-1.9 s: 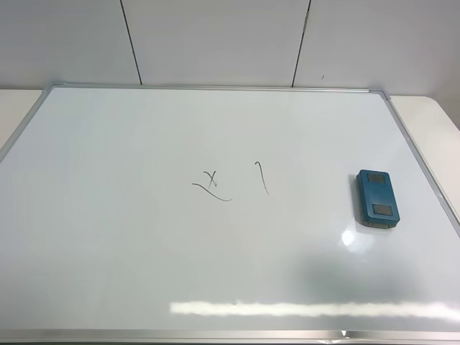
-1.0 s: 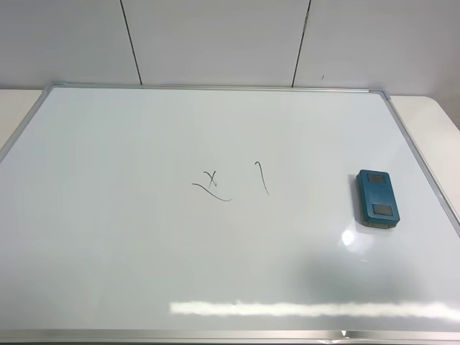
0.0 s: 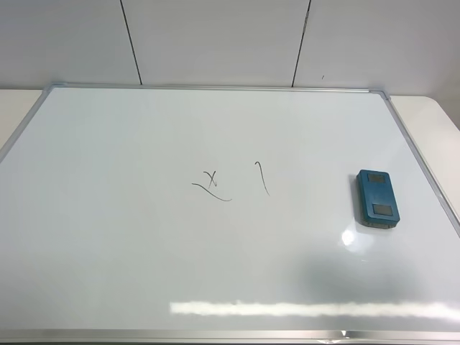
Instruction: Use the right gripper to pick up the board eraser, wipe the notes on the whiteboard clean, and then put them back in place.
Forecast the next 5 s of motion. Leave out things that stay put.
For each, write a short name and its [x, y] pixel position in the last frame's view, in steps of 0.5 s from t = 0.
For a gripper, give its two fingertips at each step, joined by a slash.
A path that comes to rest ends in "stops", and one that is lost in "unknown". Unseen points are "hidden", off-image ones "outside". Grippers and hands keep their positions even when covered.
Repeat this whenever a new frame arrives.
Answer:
black robot gripper: outside outside outside outside [382, 136]/[450, 159] [369, 155]/[435, 176] [353, 184]/[416, 200] [356, 192]/[420, 204] [353, 192]/[416, 201] [351, 189]/[410, 196] [355, 191]/[399, 197]

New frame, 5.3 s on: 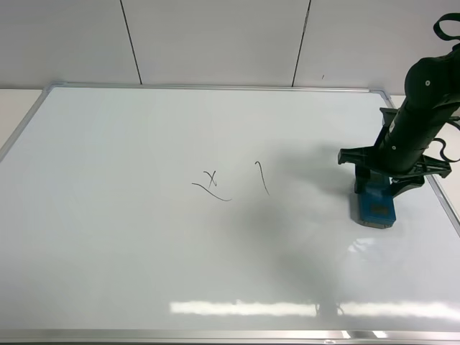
blue board eraser: [375, 198] [377, 187] [353, 144] [312, 154] [272, 164] [254, 171] [236, 178] [218, 185] [206, 188] [195, 190] [222, 170]
black robot gripper: [357, 193]/[392, 197] [357, 183]/[392, 186] [333, 142]/[366, 139] [293, 155]/[322, 148] [252, 167]/[277, 156] [234, 175]/[259, 163] [216, 183]/[241, 169] [198, 190]/[222, 176] [187, 194]/[211, 178] [176, 198]/[199, 180] [205, 176]/[228, 160]

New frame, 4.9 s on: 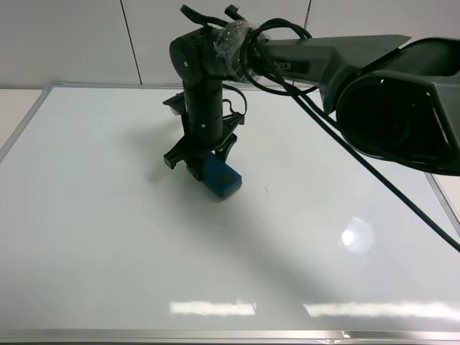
blue board eraser: [216, 173] [240, 159] [239, 172] [227, 199] [224, 218] [262, 198] [301, 177] [335, 161] [340, 173] [336, 176] [336, 176]
black robot gripper: [199, 180]/[221, 164] [223, 165]/[246, 150] [222, 177]/[244, 161] [209, 203]/[234, 187] [205, 221]/[232, 206] [244, 199]/[273, 188] [282, 176]/[314, 170] [317, 158]/[350, 156] [323, 171]/[356, 170] [317, 168]/[356, 167] [309, 156]/[365, 154]

